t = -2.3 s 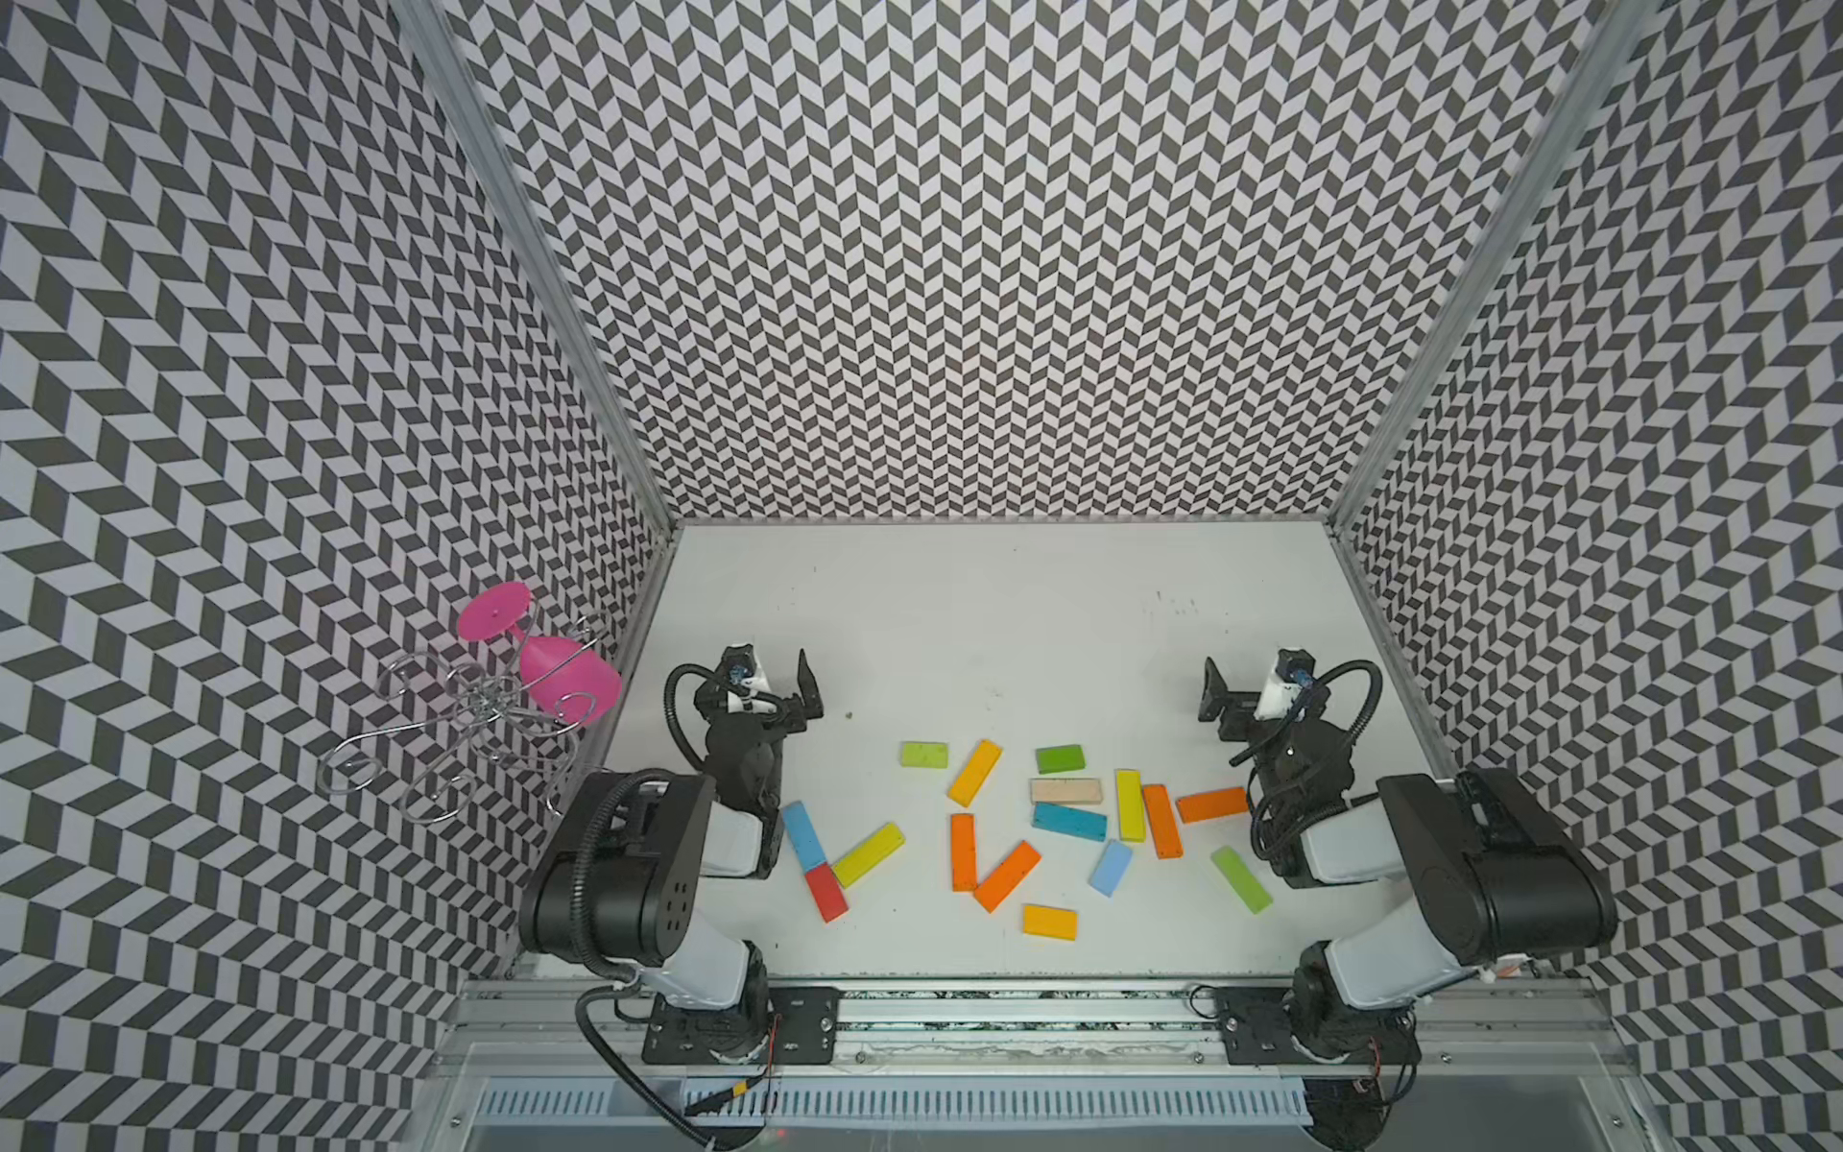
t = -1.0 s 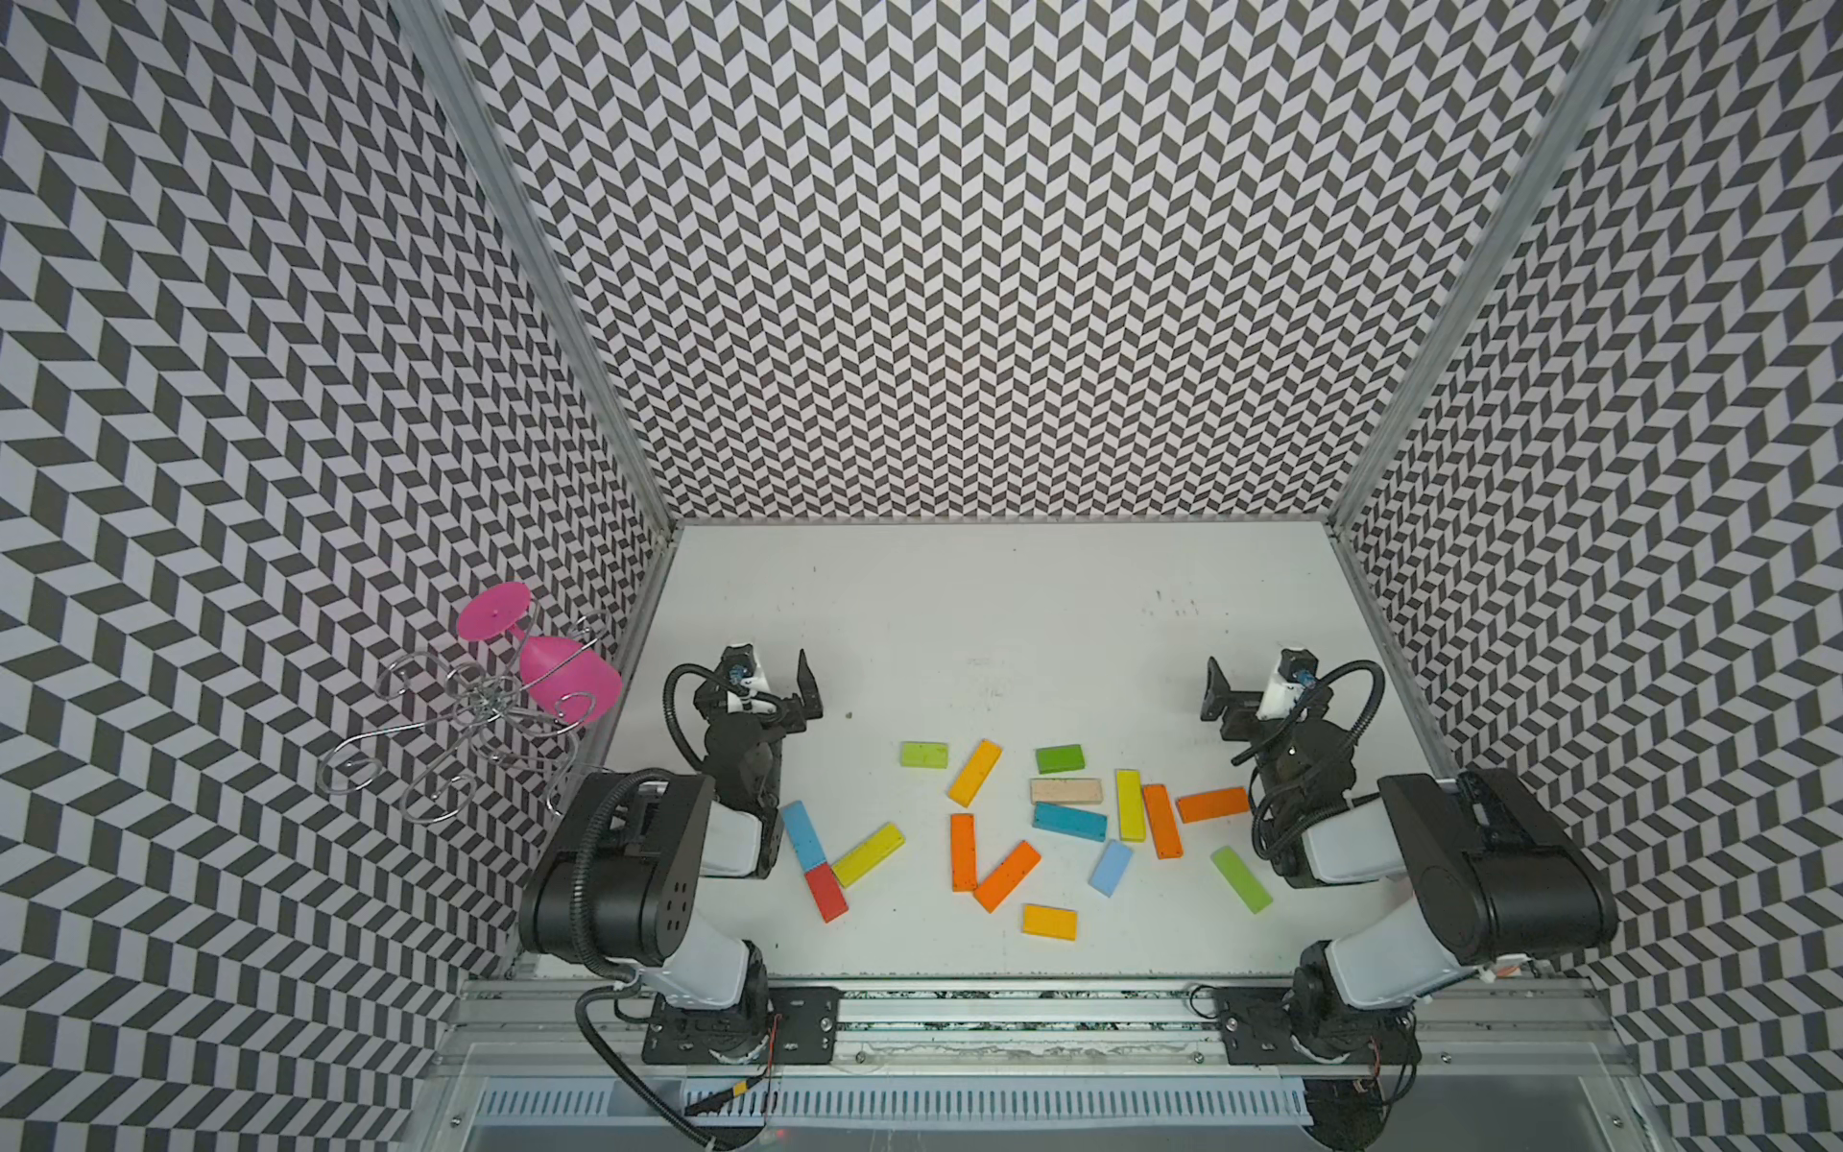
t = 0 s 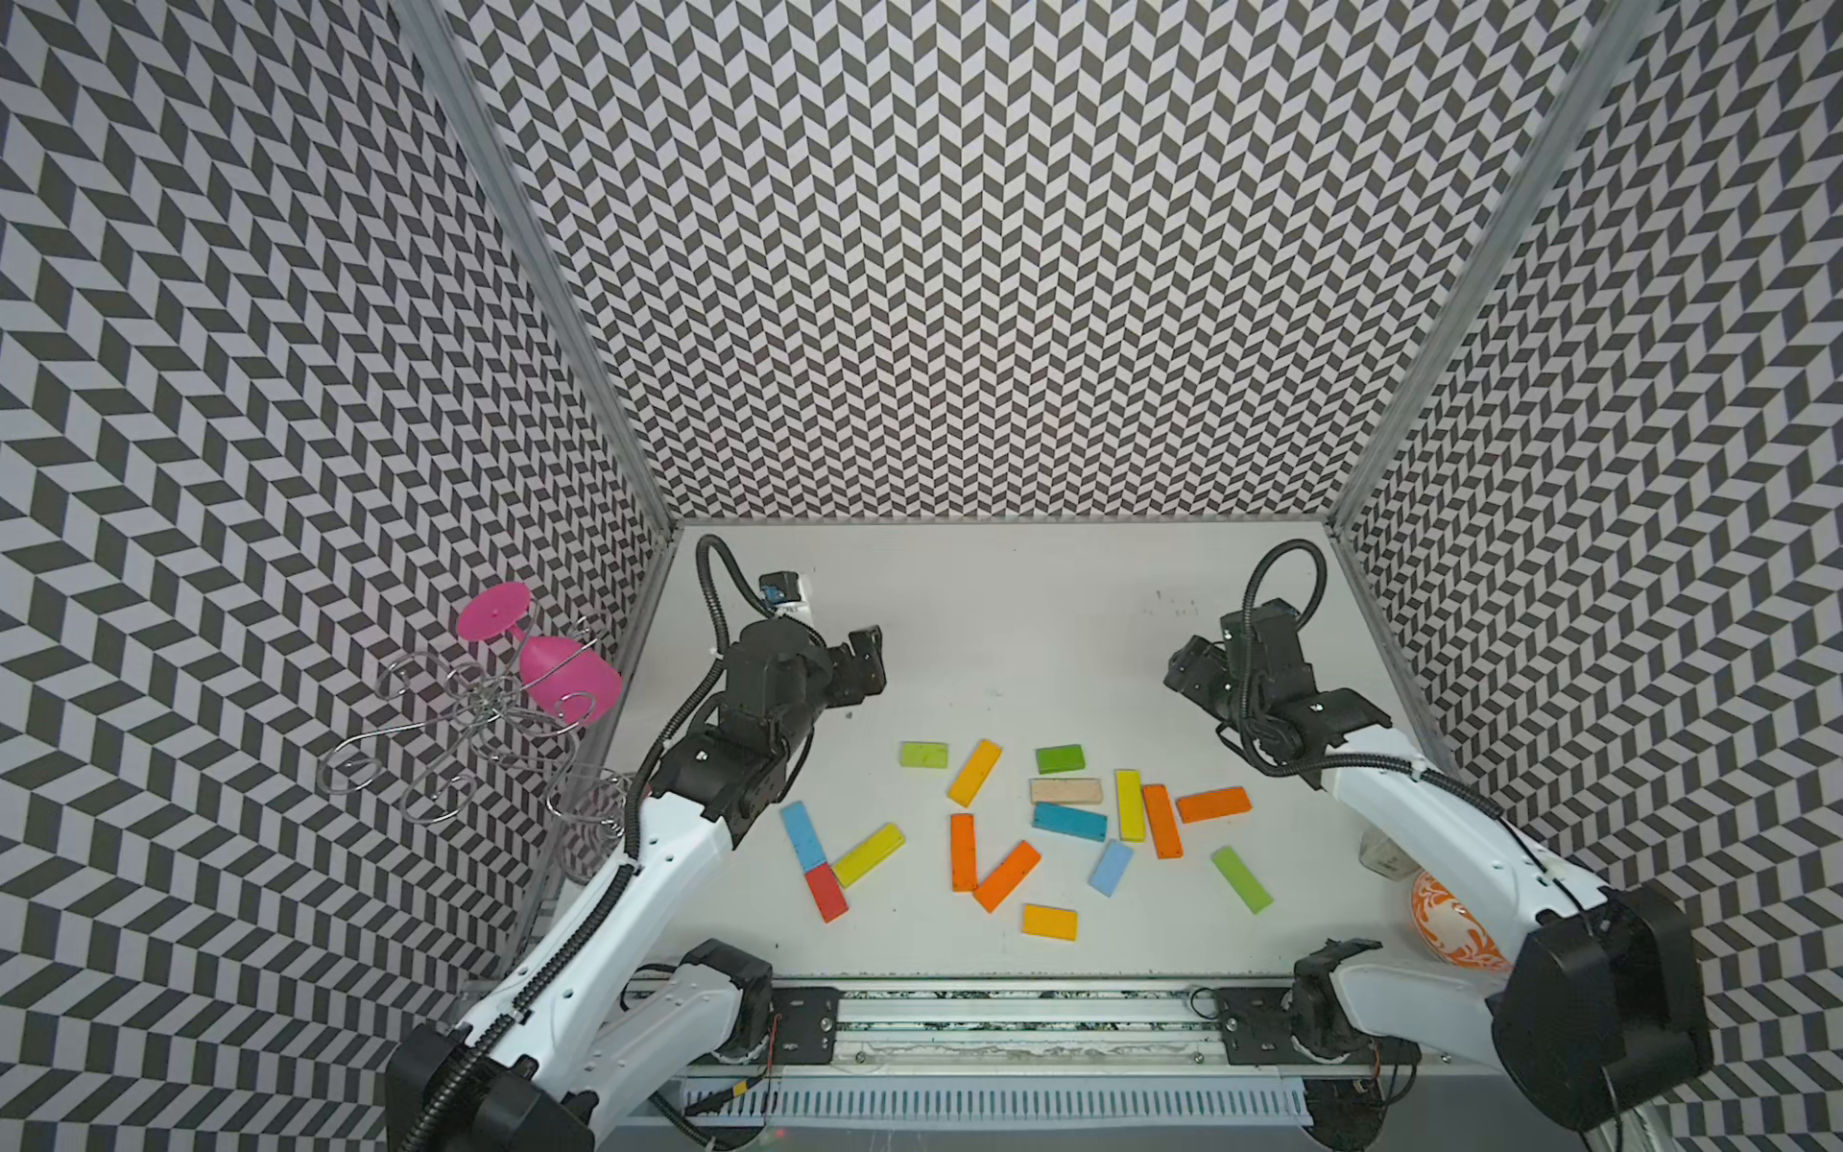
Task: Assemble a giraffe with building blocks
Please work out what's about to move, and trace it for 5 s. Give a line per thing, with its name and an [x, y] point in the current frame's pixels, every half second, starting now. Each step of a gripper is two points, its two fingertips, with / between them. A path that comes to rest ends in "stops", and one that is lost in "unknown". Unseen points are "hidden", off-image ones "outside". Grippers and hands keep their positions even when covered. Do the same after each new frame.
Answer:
small green block: [1060, 757] [1060, 757] [1060, 757] [1060, 757] [1060, 757] [1057, 756] [1052, 750] [1053, 737] [1098, 672] [1094, 640] [1086, 631]
robot's left gripper: [813, 641]/[879, 631] [923, 747]/[981, 756] [908, 750]/[966, 754] [898, 761]/[957, 763] [897, 763]/[957, 767] [892, 760]/[953, 766] [889, 756]/[953, 763] [876, 708]/[946, 718] [893, 720]/[961, 731] stops
robot's right gripper: [1174, 658]/[1223, 691] [1166, 728]/[1208, 767] [1088, 749]/[1133, 775] [1053, 726]/[1087, 761] [1044, 729]/[1071, 765] [1047, 743]/[1065, 769] [1047, 729]/[1064, 755] [1051, 729]/[1063, 745] [1116, 646]/[1122, 663] [1093, 619]/[1098, 638] [1079, 594]/[1089, 644]

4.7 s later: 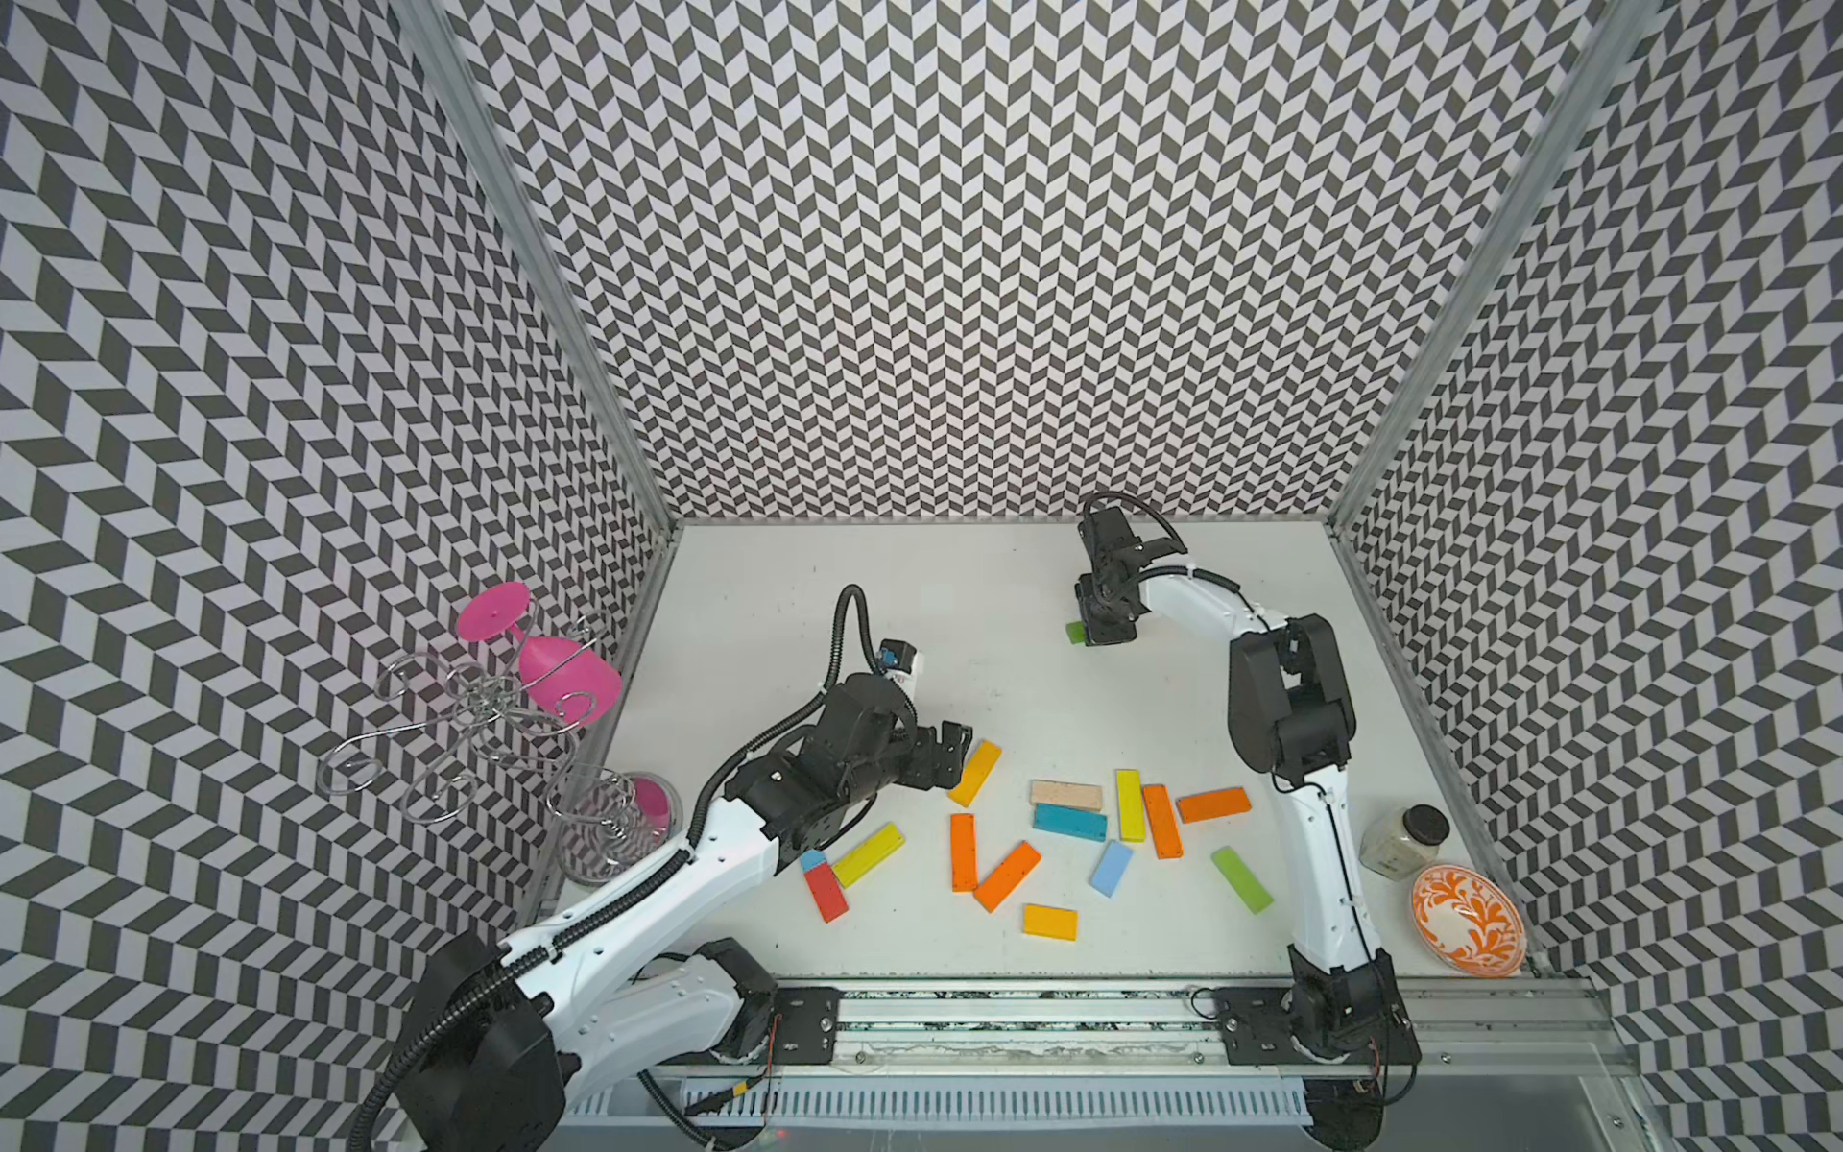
long yellow block: [1129, 804] [1129, 804] [1129, 804] [1130, 804] [1129, 806] [1127, 791] [1128, 759] [1137, 703] hidden [1140, 634] hidden
robot's left gripper: [903, 720]/[969, 732] [900, 713]/[967, 726] [939, 758]/[997, 771] [976, 790]/[1027, 797] [989, 798]/[1037, 805] [989, 798]/[1037, 805] [988, 797]/[1037, 806] [995, 753]/[1044, 761] [990, 724]/[1037, 728] stops
robot's right gripper: [1087, 608]/[1093, 639] [1073, 557]/[1097, 612] [1092, 666]/[1146, 683] [1103, 789]/[1148, 791] [1103, 812]/[1144, 813] [1115, 809]/[1140, 809] [1127, 804]/[1147, 803] [1152, 618]/[1172, 619] [1139, 626]/[1156, 623] [1128, 639]/[1149, 634] [1131, 646]/[1146, 642]

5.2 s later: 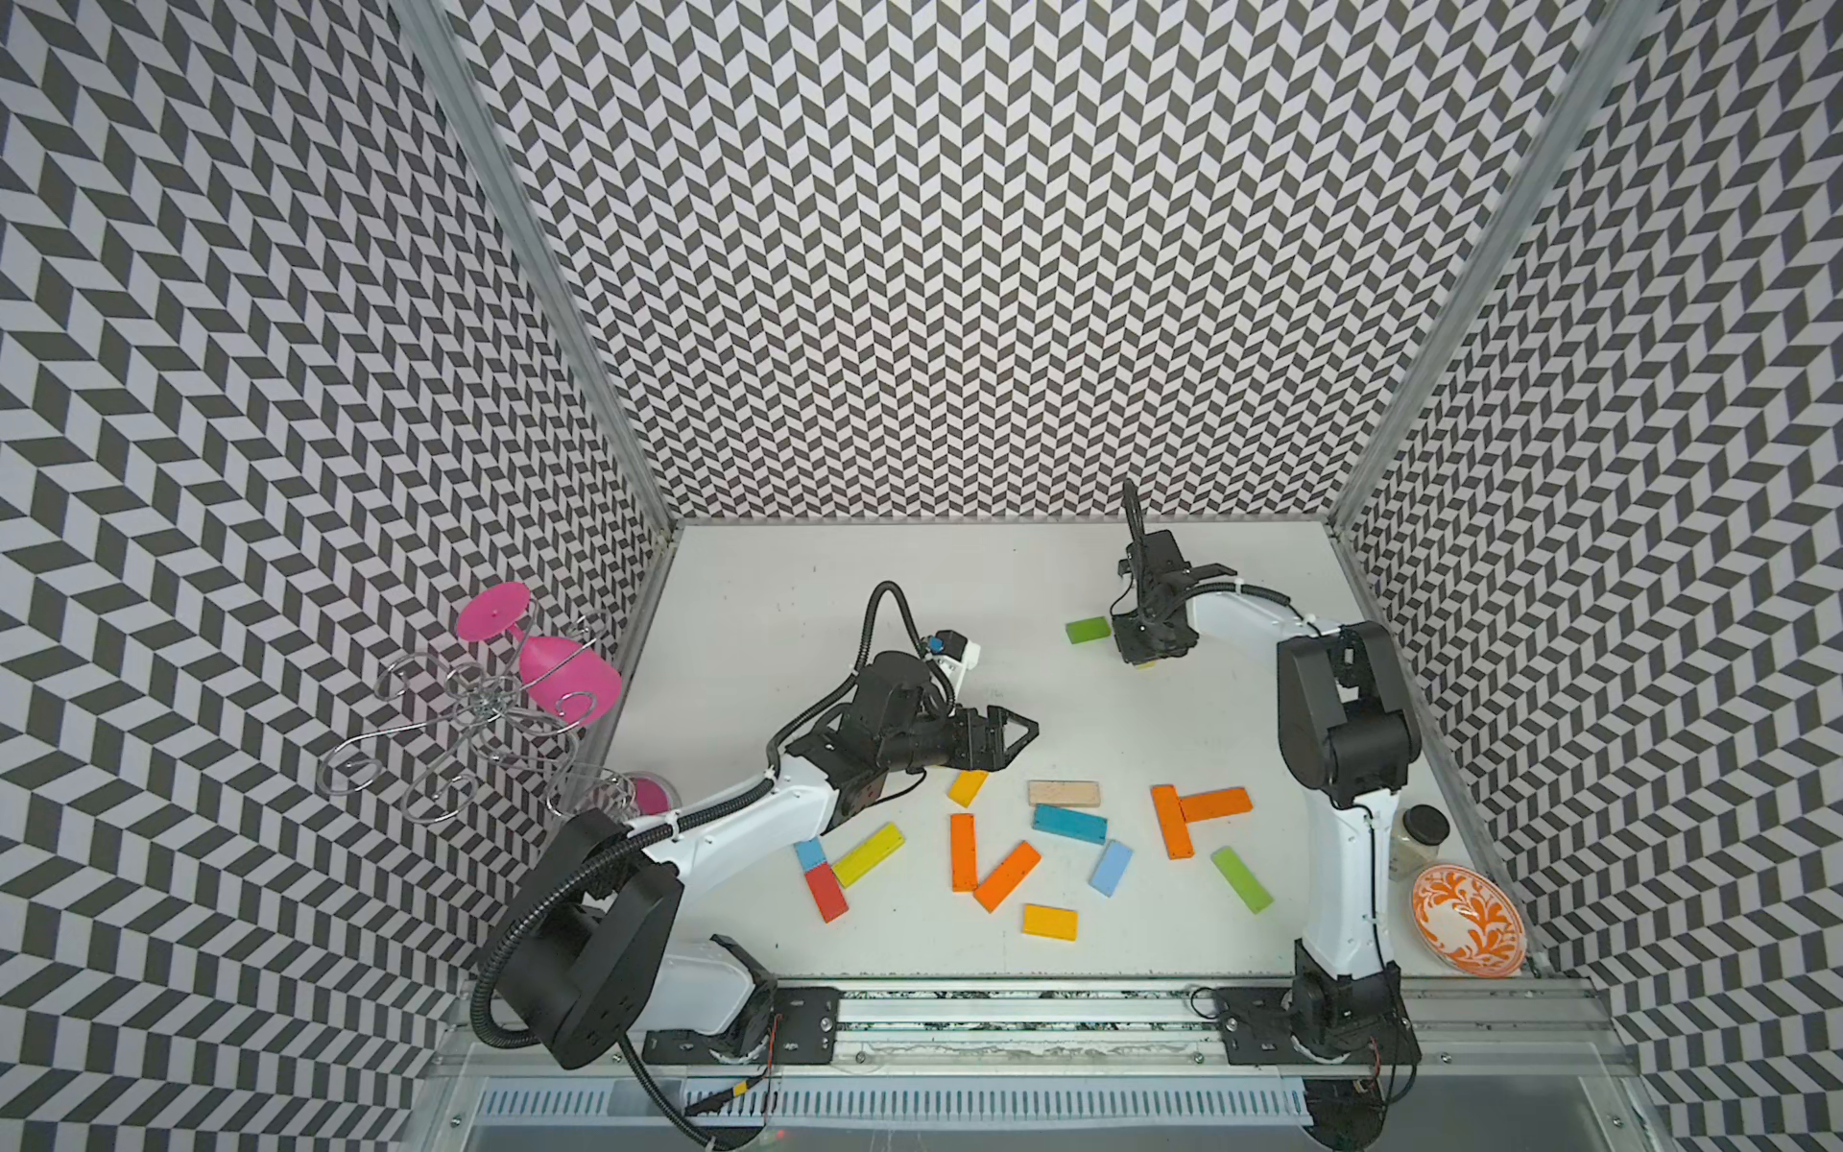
robot's left gripper: [992, 725]/[1038, 730] [993, 724]/[1039, 730] [995, 720]/[1040, 726] [995, 720]/[1040, 726] [995, 720]/[1040, 726] [995, 720]/[1040, 726] [995, 720]/[1040, 726] [995, 720]/[1040, 726] [990, 713]/[1037, 722] [1014, 744]/[1064, 760] [1017, 752]/[1069, 767]
robot's right gripper: [1130, 650]/[1146, 646] [1125, 652]/[1141, 648] [1109, 656]/[1135, 650] [1114, 657]/[1132, 653] [1115, 655]/[1132, 653] [1111, 646]/[1128, 644] [1109, 649]/[1127, 647] [1103, 652]/[1131, 648] [1113, 595]/[1167, 593] [1195, 701]/[1247, 732] [1201, 753]/[1245, 798]

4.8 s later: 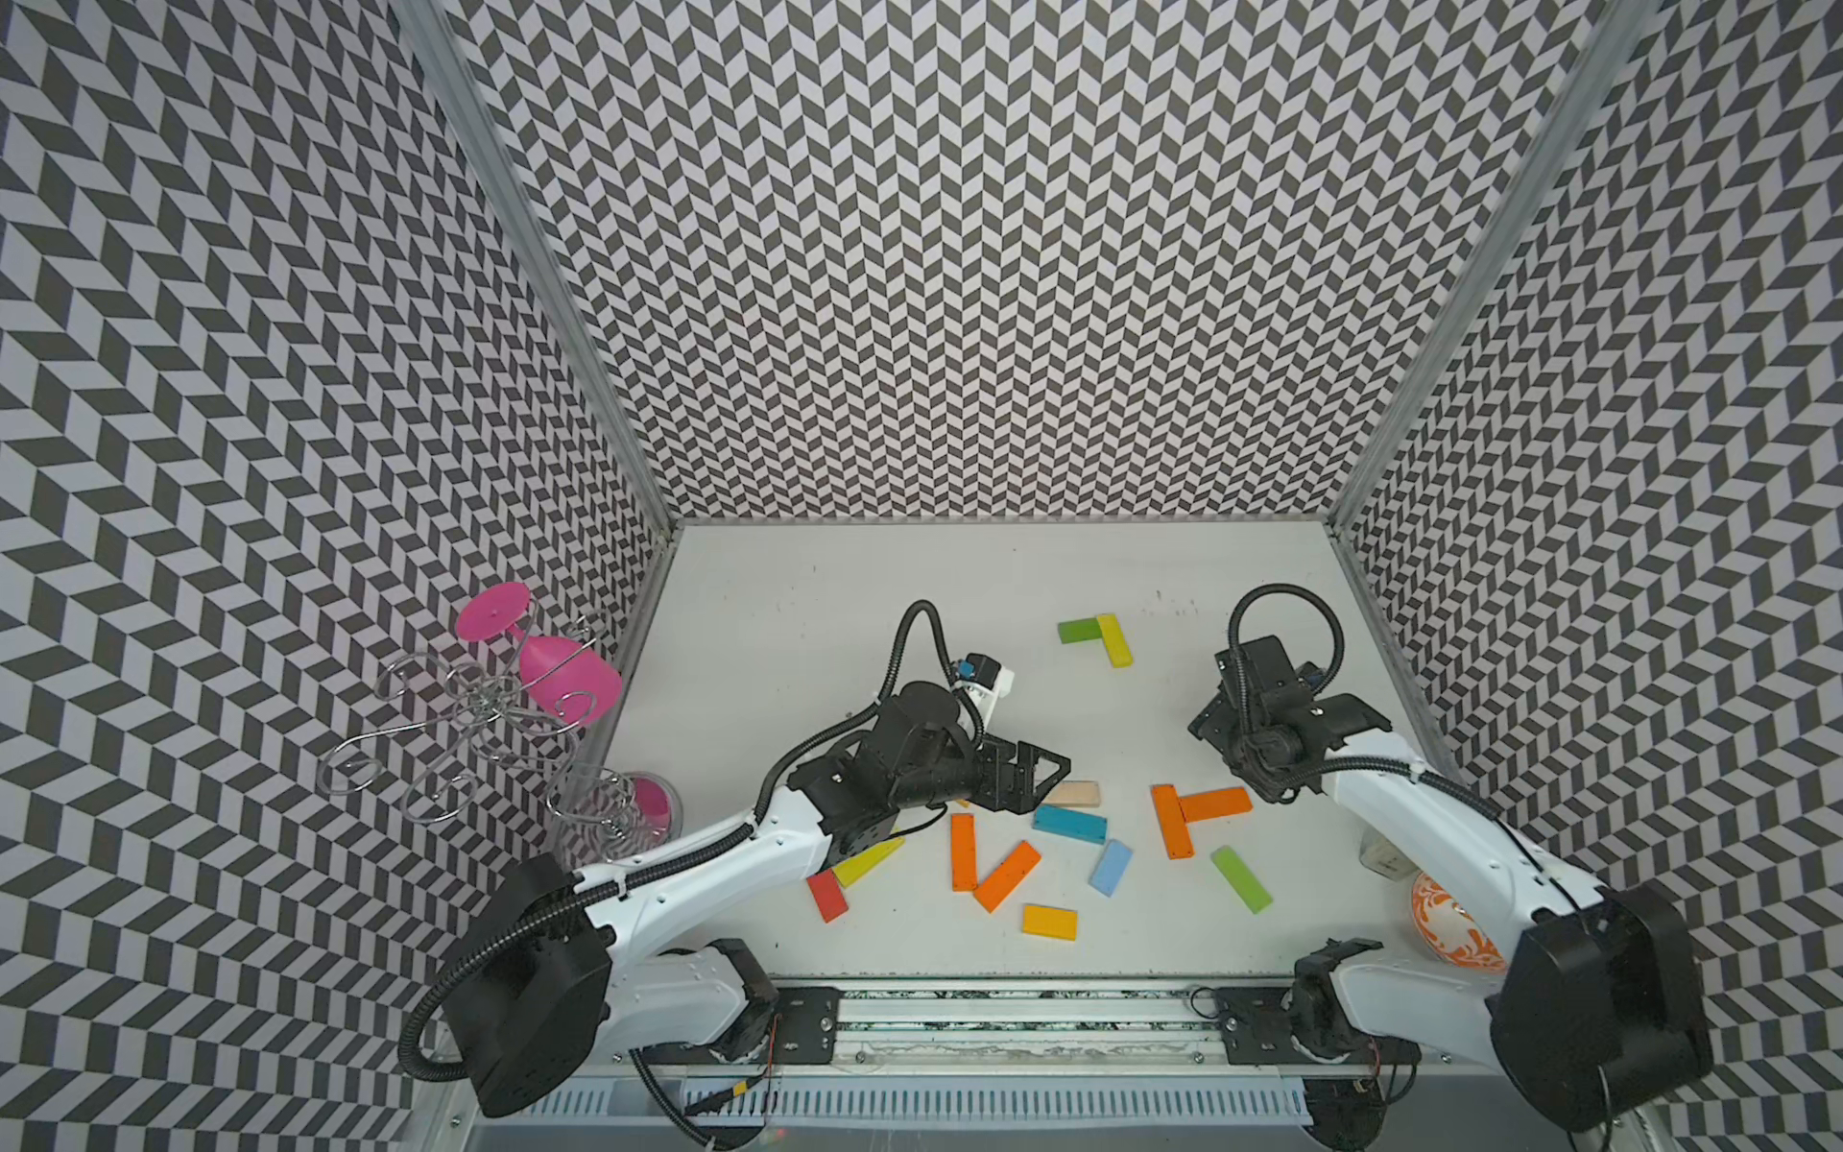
long orange block: [1212, 804] [1213, 804] [1216, 806] [1175, 759] [1130, 719] [1139, 712] [1140, 709] [1144, 704] [1146, 697] stops
robot's right gripper: [1208, 724]/[1255, 768] [1204, 782]/[1244, 828] [1210, 793]/[1234, 822] [1188, 713]/[1205, 724] [1118, 709]/[1136, 707] [1123, 701]/[1146, 696] [1126, 705]/[1159, 698] [1142, 720]/[1165, 716] [1137, 714]/[1155, 711] [1130, 706]/[1147, 702] [1125, 703]/[1145, 699]

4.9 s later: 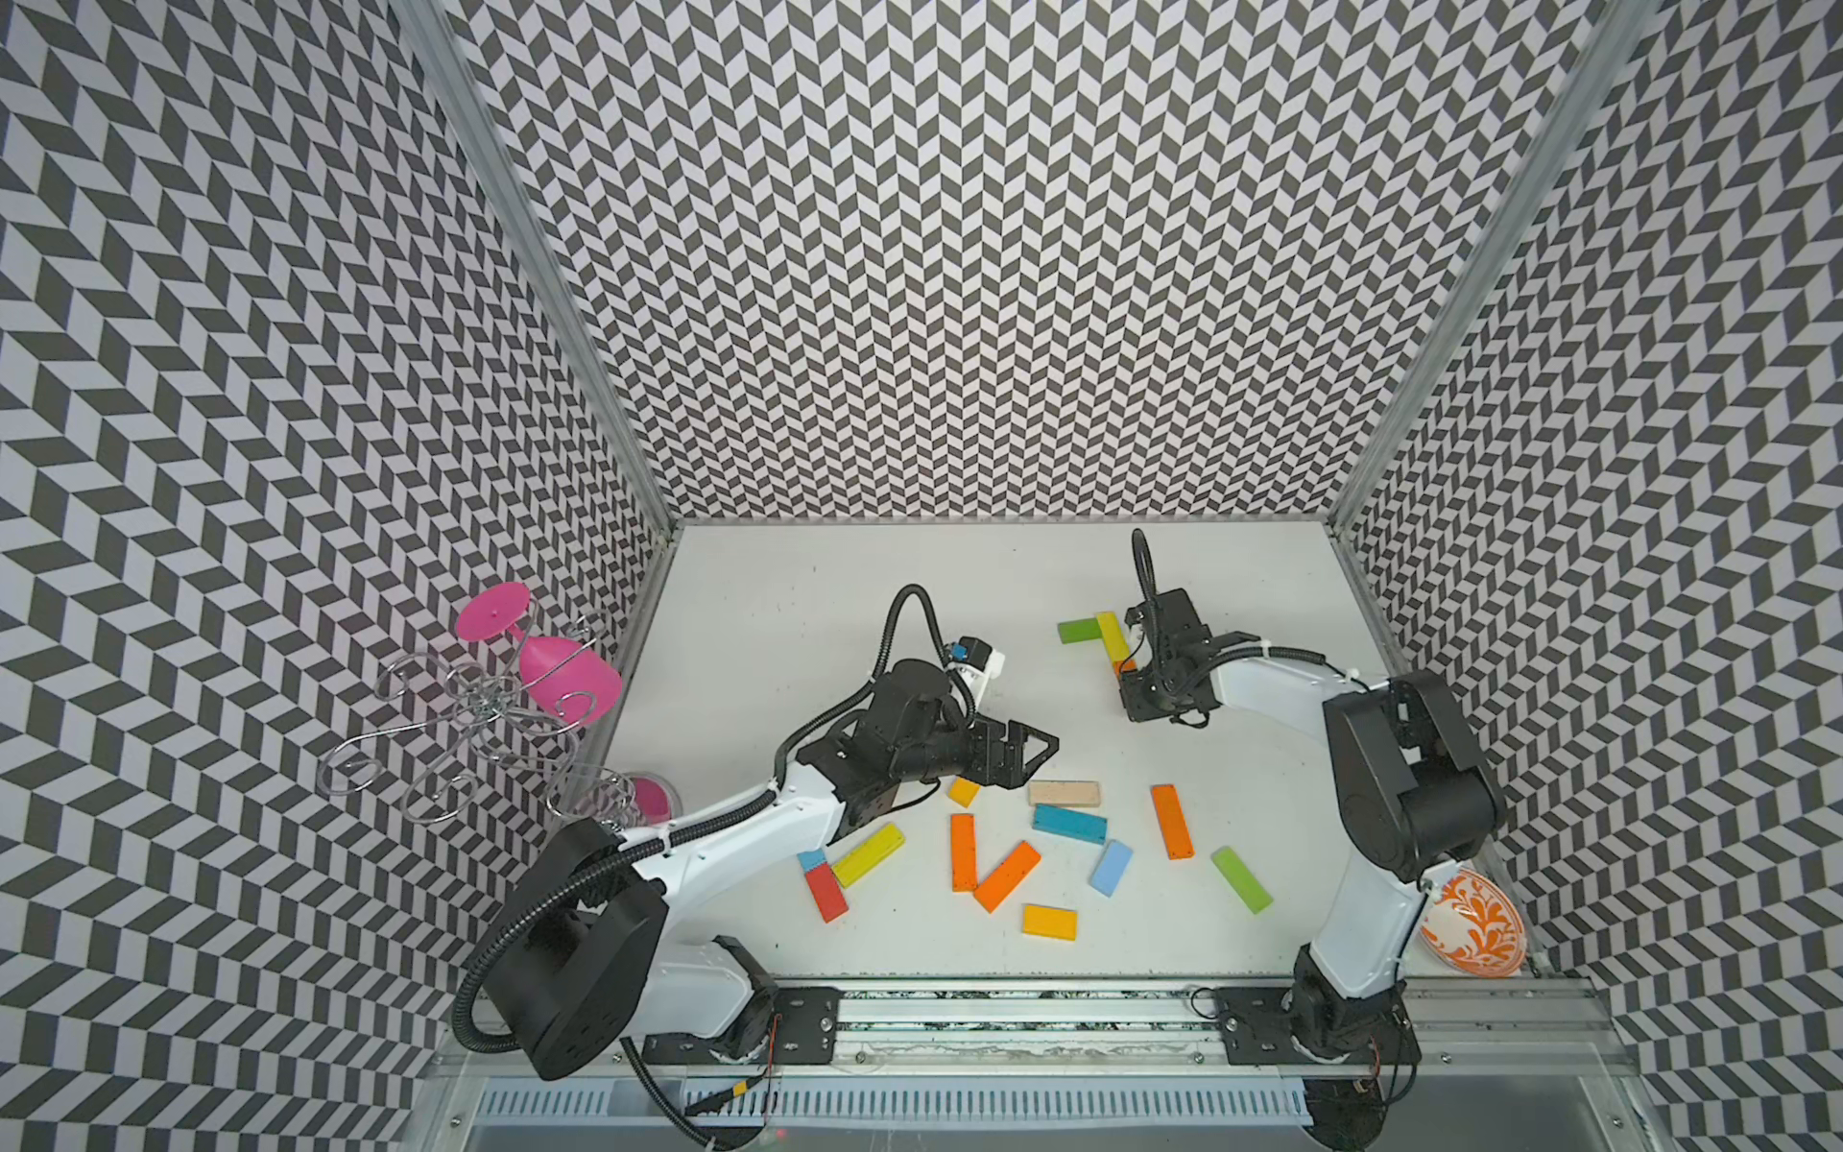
long orange block: [1172, 821] [1172, 821] [1172, 821] [1172, 821] [1166, 808] [1152, 775] [1158, 766] [1158, 763] stops
robot's right gripper: [1126, 703]/[1144, 699] [1111, 704]/[1155, 695] [1138, 730]/[1194, 727] [1131, 808]/[1189, 812] [1141, 827]/[1188, 831] [1144, 787]/[1163, 788] [1150, 768]/[1167, 767] [1148, 767]/[1167, 764] [1147, 755]/[1166, 751] stops

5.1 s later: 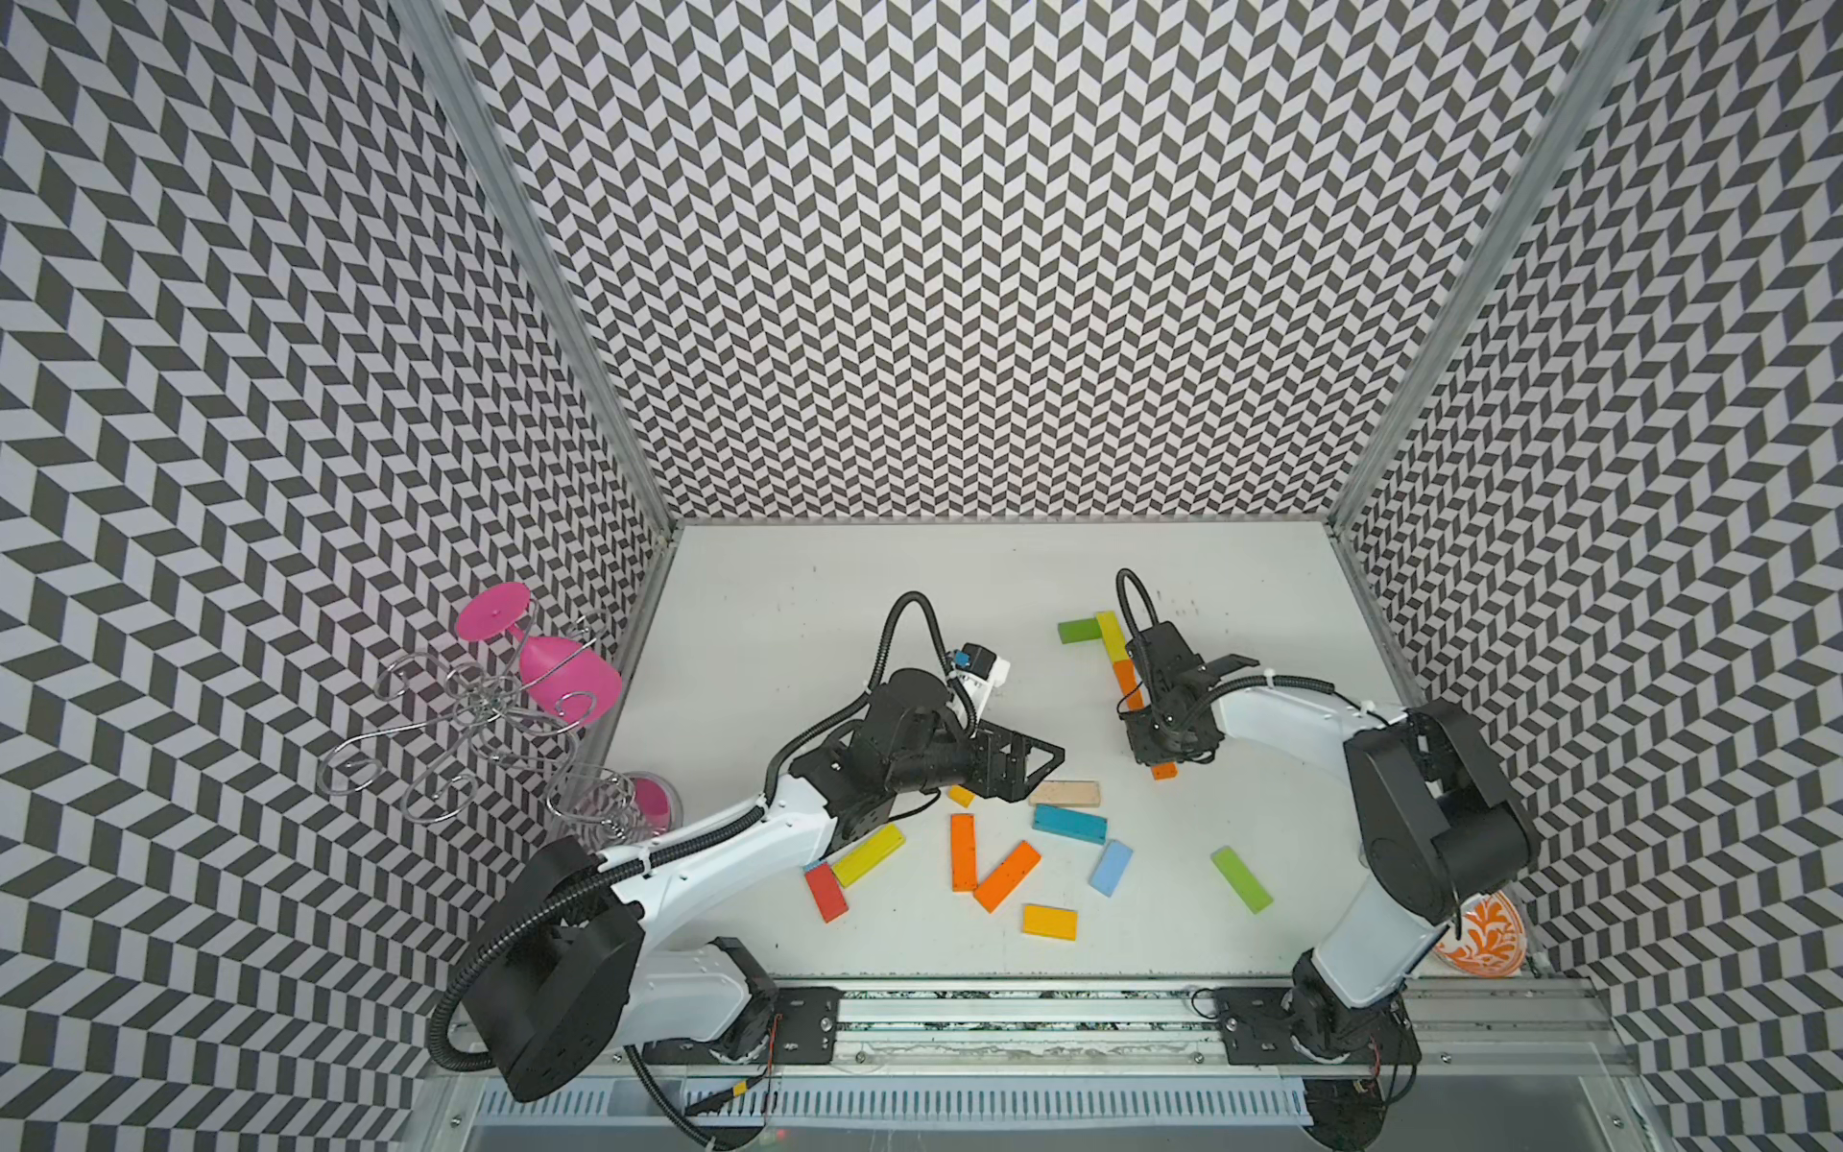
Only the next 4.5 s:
robot's left gripper: [1015, 737]/[1064, 756] [1015, 737]/[1063, 756] [1008, 735]/[1057, 754] [985, 753]/[1038, 771] [964, 788]/[1019, 801] [957, 796]/[1012, 809] [941, 786]/[997, 796] stops
robot's right gripper: [1146, 748]/[1166, 744] [1138, 745]/[1169, 739] [1135, 675]/[1184, 675] [1139, 727]/[1187, 746] [1115, 818]/[1165, 841] [1113, 810]/[1162, 832] [1084, 790]/[1131, 818] [1072, 784]/[1109, 825] [1074, 777]/[1104, 816] [1067, 767]/[1092, 804]

